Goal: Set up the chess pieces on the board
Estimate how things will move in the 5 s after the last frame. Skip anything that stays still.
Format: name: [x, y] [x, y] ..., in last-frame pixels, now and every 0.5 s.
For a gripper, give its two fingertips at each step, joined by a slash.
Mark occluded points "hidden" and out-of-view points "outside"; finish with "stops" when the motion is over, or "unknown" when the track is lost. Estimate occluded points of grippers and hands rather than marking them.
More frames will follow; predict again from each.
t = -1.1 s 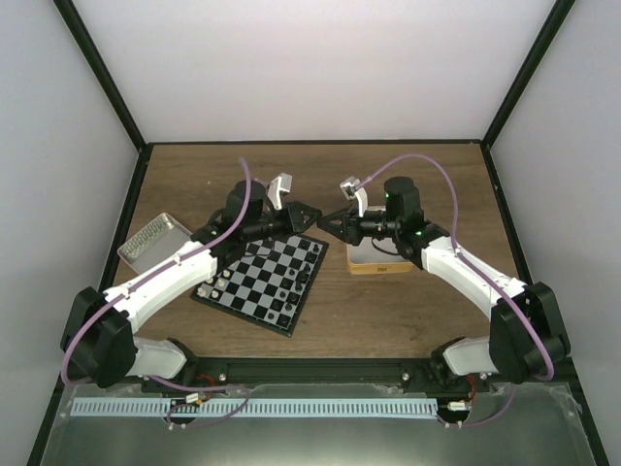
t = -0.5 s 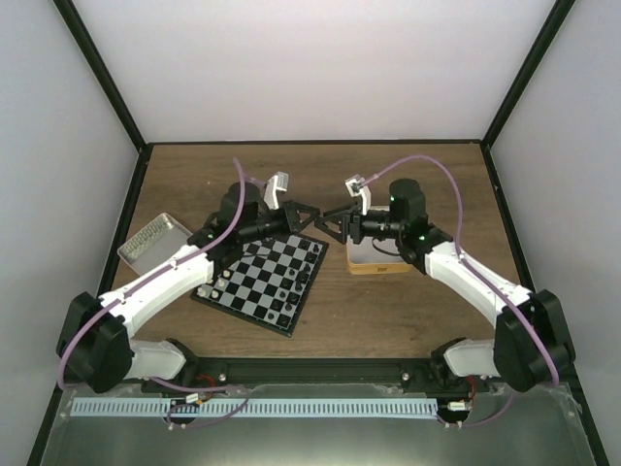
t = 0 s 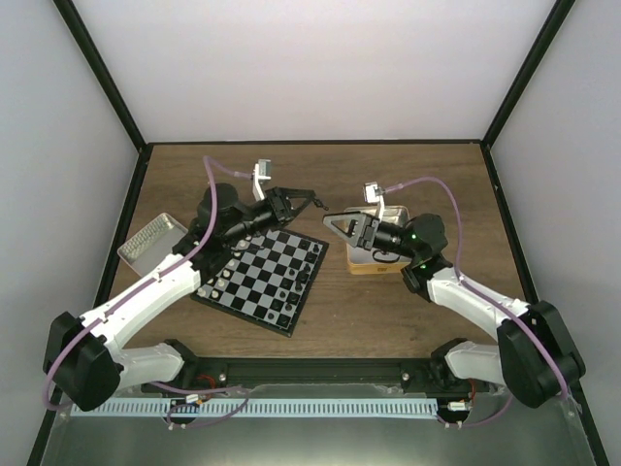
black chess piece: [321, 204] [320, 203] [318, 201] hidden hidden hidden hidden hidden hidden [296, 263] hidden
robot's left gripper: [314, 195]/[315, 194] [314, 194]/[314, 194] [312, 193]/[313, 193] [311, 194]/[311, 194] [283, 219]/[284, 219] [294, 243]/[295, 244] [300, 247]/[302, 247] [298, 249]/[302, 250] [293, 245]/[302, 247] [251, 215]/[263, 214] [207, 207]/[221, 205]
robot's right gripper: [325, 220]/[324, 219] [326, 206]/[325, 207] [324, 205]/[323, 207] [322, 208]/[322, 209] [333, 227]/[334, 228] [342, 236]/[343, 236] [341, 236]/[343, 237] [341, 236]/[342, 237] [339, 237]/[340, 237] [305, 244]/[307, 244] [293, 264]/[295, 264]

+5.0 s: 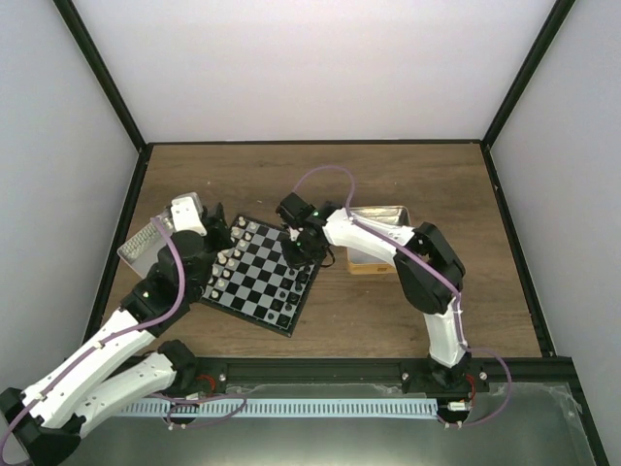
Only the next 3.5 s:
robot's left gripper: [207, 208]/[221, 205] [209, 210]/[223, 207] [209, 210]/[223, 208] [210, 212]/[224, 209] [206, 213]/[229, 210] [194, 218]/[233, 219] [128, 228]/[167, 220] [109, 232]/[150, 227]
robot's right gripper: [294, 264]/[295, 264] [296, 261]/[298, 261] [295, 261]/[297, 260] [297, 263]/[300, 262] [291, 258]/[300, 256] [321, 232]/[346, 230] [399, 219]/[441, 224] [447, 220]/[488, 230]

